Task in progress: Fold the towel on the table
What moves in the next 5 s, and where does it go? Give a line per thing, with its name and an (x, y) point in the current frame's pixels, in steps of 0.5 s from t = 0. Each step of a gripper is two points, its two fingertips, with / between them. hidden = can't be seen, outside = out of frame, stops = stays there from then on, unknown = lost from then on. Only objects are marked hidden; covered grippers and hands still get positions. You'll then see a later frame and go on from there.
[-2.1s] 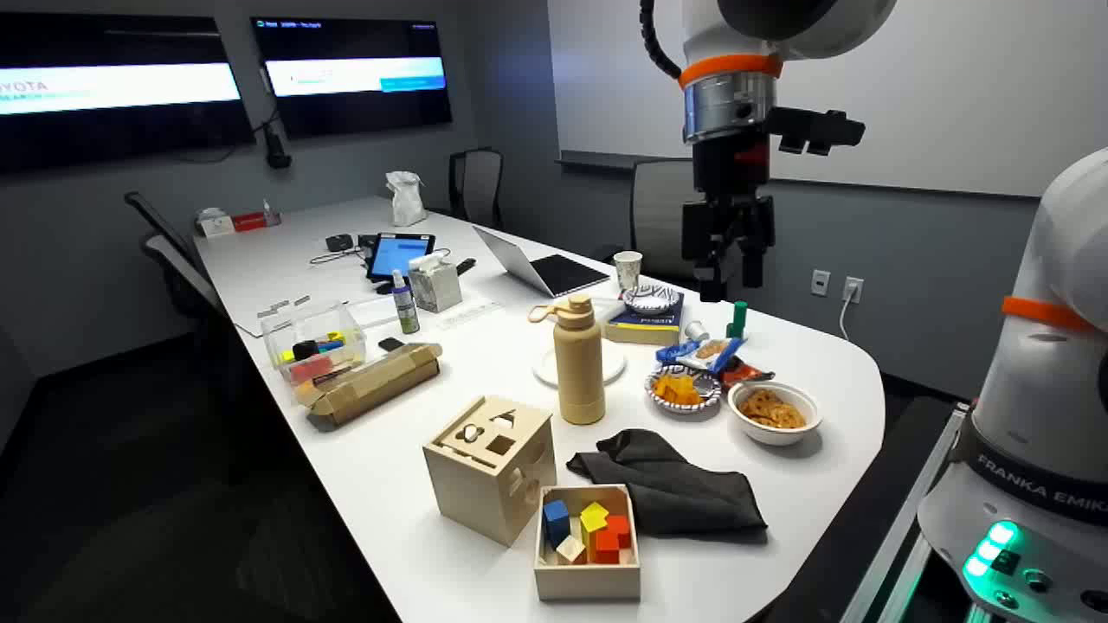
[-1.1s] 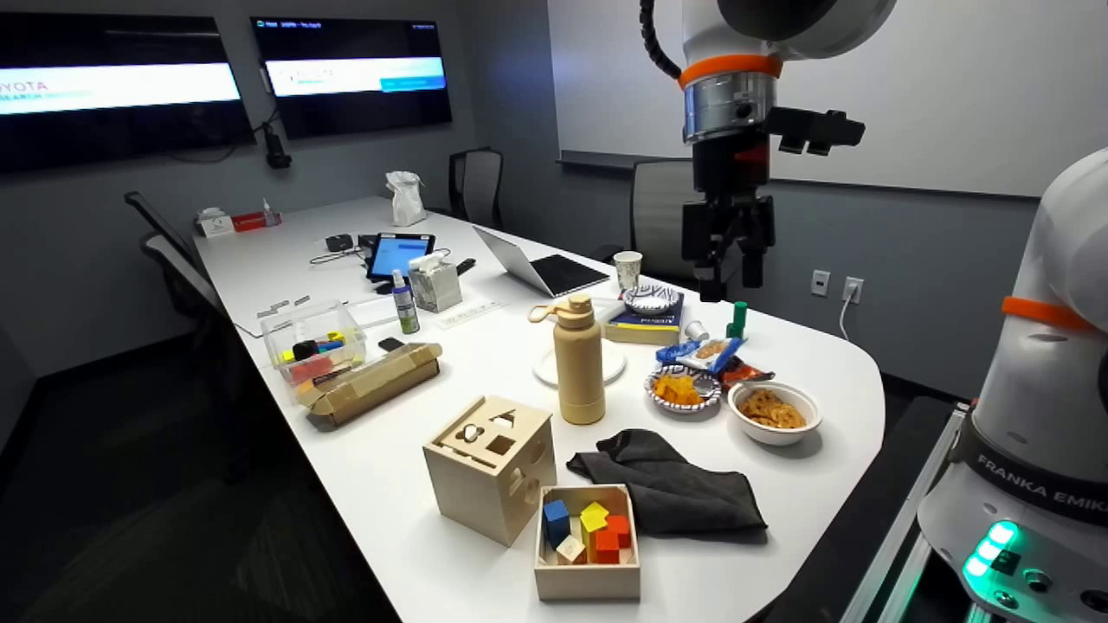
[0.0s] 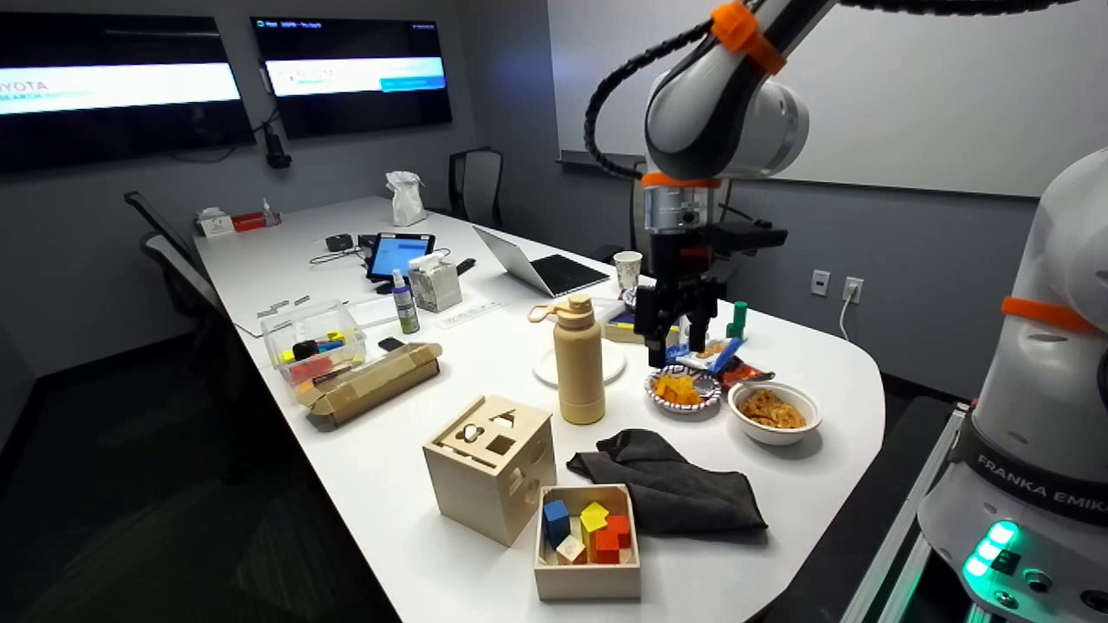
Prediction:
black towel: (670, 486) (670, 486) (670, 486) (668, 488) (666, 489) (663, 488) (659, 486) (665, 460) (676, 420) (690, 392) (713, 411)
gripper: (696, 352)/(660, 368) (678, 402)/(641, 416) (681, 435)/(642, 448) (693, 466)/(653, 479) (681, 488)/(650, 498) (668, 497)/(660, 500) (658, 479)/(656, 480) (669, 442)/(667, 443) (673, 390)/(671, 391) (700, 353)/(697, 353) (745, 368)/(742, 369)

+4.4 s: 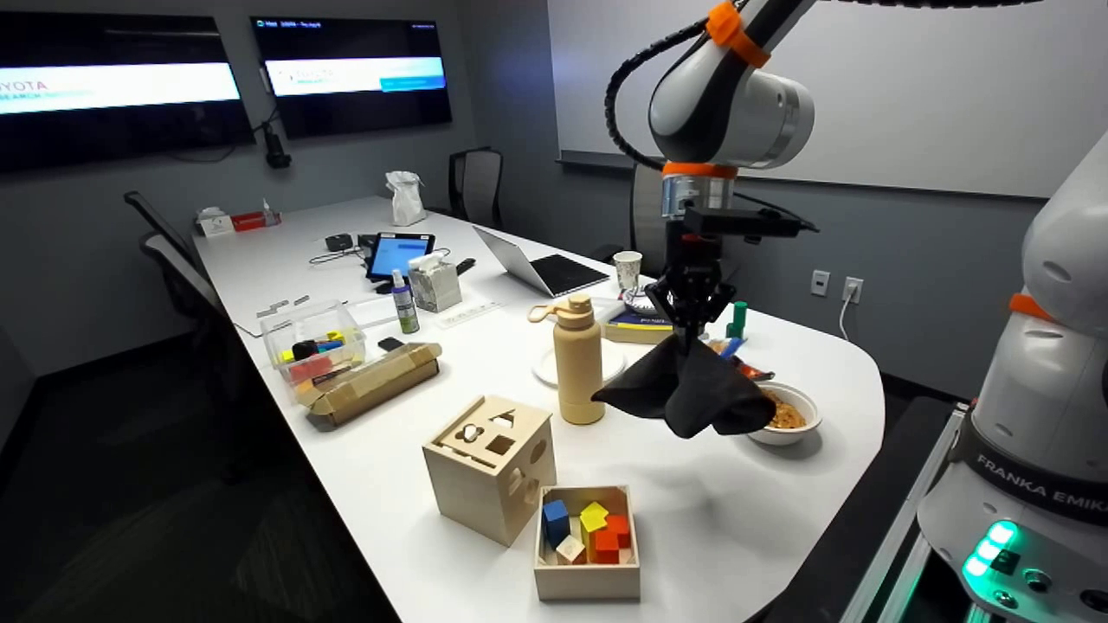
black towel: (686, 388) (708, 407) (731, 427) (727, 442) (720, 450) (706, 452) (696, 454) (686, 455) (676, 456) (667, 452) (667, 452)
gripper: (690, 354)/(688, 354) (742, 364)/(740, 365) (729, 391)/(726, 392) (717, 409)/(714, 410) (710, 420)/(708, 421) (689, 418)/(687, 419) (679, 412)/(677, 412) (679, 410)/(673, 411) (665, 400)/(631, 403) (669, 388)/(622, 391) (692, 411)/(641, 414)

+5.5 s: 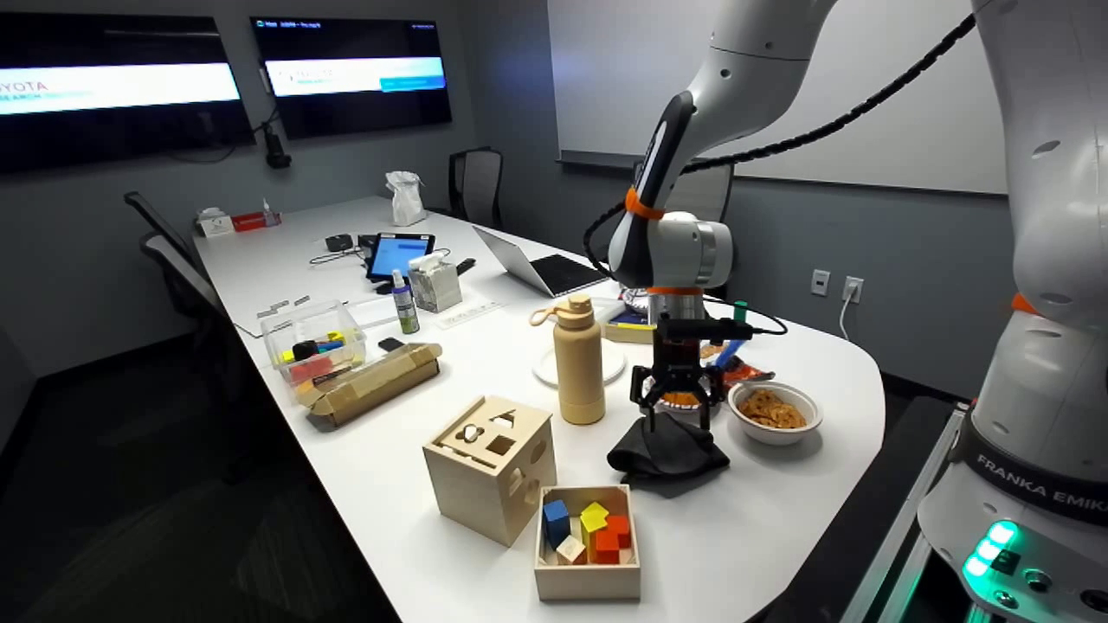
gripper: (704, 429)/(654, 432) (711, 450)/(668, 453) (692, 463)/(677, 464) (672, 452)/(671, 452) (676, 449)/(675, 449) (697, 451)/(695, 451) (702, 457)/(685, 455) (714, 447)/(665, 444) (707, 444)/(652, 451) (681, 433)/(635, 451) (665, 444)/(622, 465)

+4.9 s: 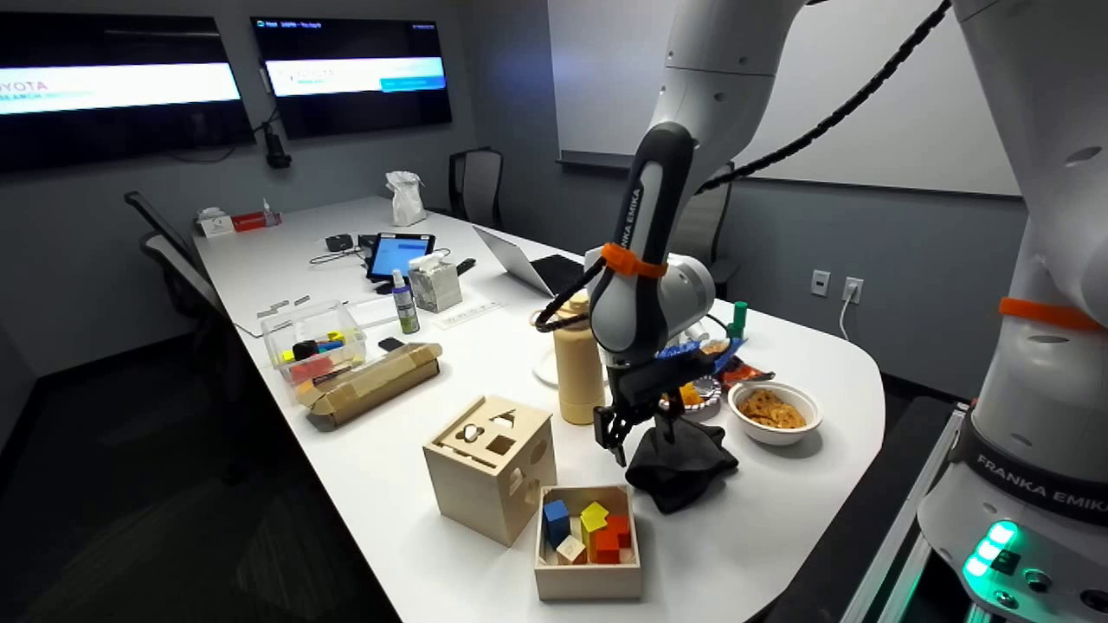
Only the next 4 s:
gripper: (667, 442)/(624, 463) (652, 462)/(626, 476) (649, 480)/(648, 481) (650, 466)/(648, 466) (668, 440)/(667, 441) (694, 432)/(693, 433) (702, 452)/(701, 452) (705, 475)/(704, 475) (712, 474)/(690, 484)

